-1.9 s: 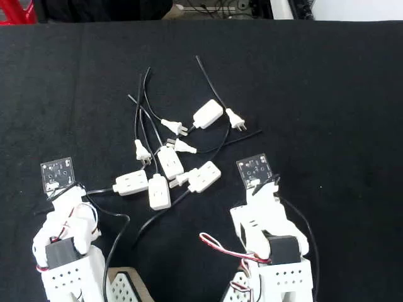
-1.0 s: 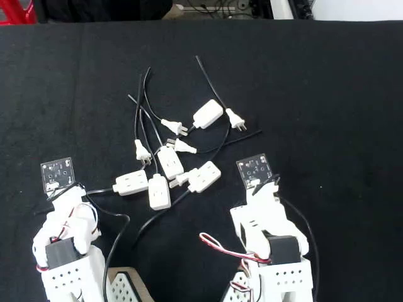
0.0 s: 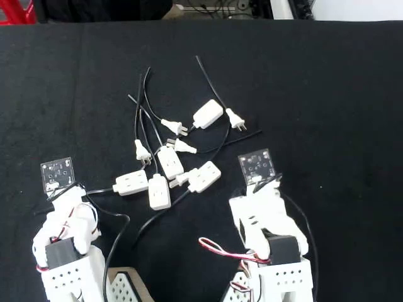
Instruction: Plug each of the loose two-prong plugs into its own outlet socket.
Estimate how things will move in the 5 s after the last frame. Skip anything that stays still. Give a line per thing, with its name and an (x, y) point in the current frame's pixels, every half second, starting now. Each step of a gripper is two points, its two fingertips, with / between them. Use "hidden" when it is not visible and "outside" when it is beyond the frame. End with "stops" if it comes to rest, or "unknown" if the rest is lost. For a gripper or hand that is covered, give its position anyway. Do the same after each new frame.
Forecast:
left gripper: (83, 206)/(76, 208) (83, 206)/(76, 208) (83, 206)/(76, 208) (83, 206)/(76, 208) (83, 206)/(76, 208) (83, 206)/(76, 208) (83, 206)/(76, 208) (83, 206)/(76, 208) (83, 206)/(76, 208) (83, 206)/(76, 208) (89, 183)/(76, 186)
right gripper: (243, 193)/(251, 191) (230, 175)/(238, 172) (218, 156)/(226, 152) (205, 138)/(213, 133) (207, 139)/(215, 134) (209, 140)/(218, 135) (211, 142)/(220, 137) (239, 126)/(249, 123) (247, 125)/(257, 122) (254, 123)/(265, 121) (266, 121)/(277, 120)

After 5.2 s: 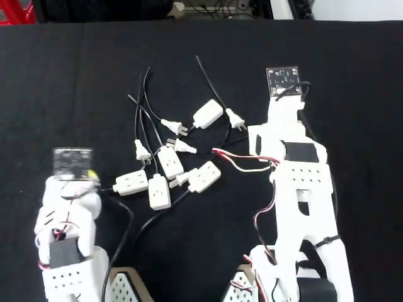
white outlet socket with black cord: (131, 183) (131, 183) (131, 183) (131, 183) (130, 182) hidden (116, 173) (121, 182) stops
left gripper: (92, 172)/(77, 176) (127, 189)/(123, 173) (132, 198)/(129, 172) (133, 203)/(129, 172) (130, 187)/(125, 164) (119, 165)/(111, 145) (126, 197)/(115, 168) (115, 179)/(102, 151) (103, 174)/(92, 155) (97, 189)/(88, 178) (91, 204)/(84, 201)
right gripper: (272, 121)/(283, 120) (272, 121)/(283, 120) (272, 121)/(283, 120) (272, 121)/(283, 120) (272, 121)/(283, 120) (272, 121)/(283, 120) (271, 121)/(282, 120) (271, 121)/(281, 121) (248, 134)/(263, 133) (215, 153)/(235, 151) (181, 172)/(207, 169)

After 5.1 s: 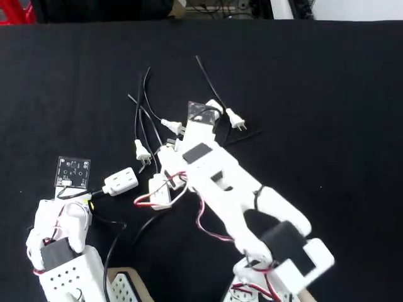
white outlet socket with black cord: (170, 162) (169, 158) (169, 157) (169, 157) (167, 156) (160, 151) stops
right gripper: (177, 175)/(203, 172) (178, 165)/(212, 172) (178, 165)/(212, 169) (177, 164)/(212, 167) (176, 163)/(212, 165) (171, 163)/(212, 166) (173, 163)/(209, 164) (175, 163)/(208, 163) (179, 164)/(206, 163) (180, 165)/(206, 166) (178, 166)/(207, 171)

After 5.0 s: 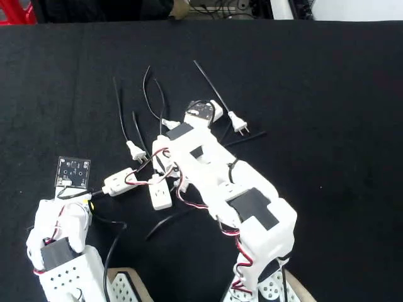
white two-prong plug with black cord: (186, 181) (192, 179) (198, 176) (199, 171) (198, 166) (192, 163) (192, 175) (196, 186) (197, 188) (198, 189) (200, 189)
right gripper: (178, 166)/(207, 171) (185, 168)/(205, 170) (191, 171)/(204, 168) (191, 168)/(202, 164) (190, 164)/(201, 159) (183, 162)/(194, 156) (184, 173)/(194, 167) (188, 183)/(198, 177) (189, 184)/(199, 178) stops

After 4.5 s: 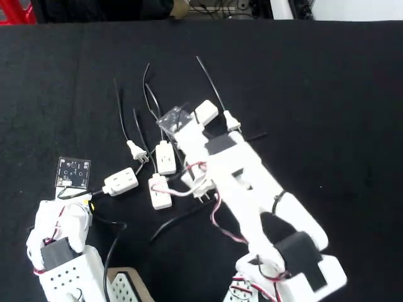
white two-prong plug with black cord: (198, 189) (200, 189) (201, 188) (198, 186) (196, 180) (194, 170) (193, 168) (194, 175) (192, 182) (194, 184) (178, 189)
right gripper: (190, 186)/(201, 179) (191, 185)/(202, 179) (192, 185)/(203, 178) (190, 185)/(201, 177) (188, 180)/(199, 172) (188, 173)/(198, 165) (188, 170)/(198, 163) (186, 176)/(197, 168) (184, 182)/(194, 174) (187, 185)/(198, 177) (172, 191)/(182, 184)

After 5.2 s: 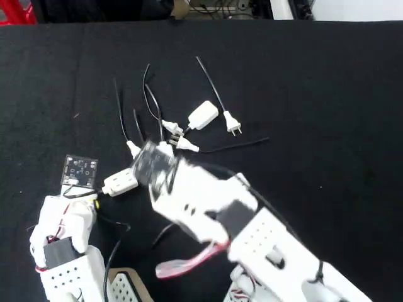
white outlet socket with black cord: (120, 182) (120, 182) (120, 182) (120, 182) (120, 182) (120, 182) (120, 183) (119, 185) (119, 187) (118, 191) (117, 196)
white two-prong plug with black cord: (161, 192) (140, 198) (141, 198) (142, 194) hidden hidden hidden hidden hidden hidden hidden
left gripper: (97, 203)/(87, 200) (111, 153)/(71, 165) (150, 186)/(128, 167) (86, 166)/(54, 172) (87, 179)/(64, 182) (89, 191)/(75, 191) (90, 199)/(81, 197) stops
right gripper: (156, 196)/(166, 188) (134, 203)/(143, 193) (135, 203)/(144, 193) (132, 194)/(142, 186) (133, 183)/(144, 175) (134, 172)/(145, 165) (134, 166)/(144, 159) (132, 168)/(142, 161) (129, 170)/(139, 163) (126, 176)/(136, 168) (124, 182)/(134, 174)

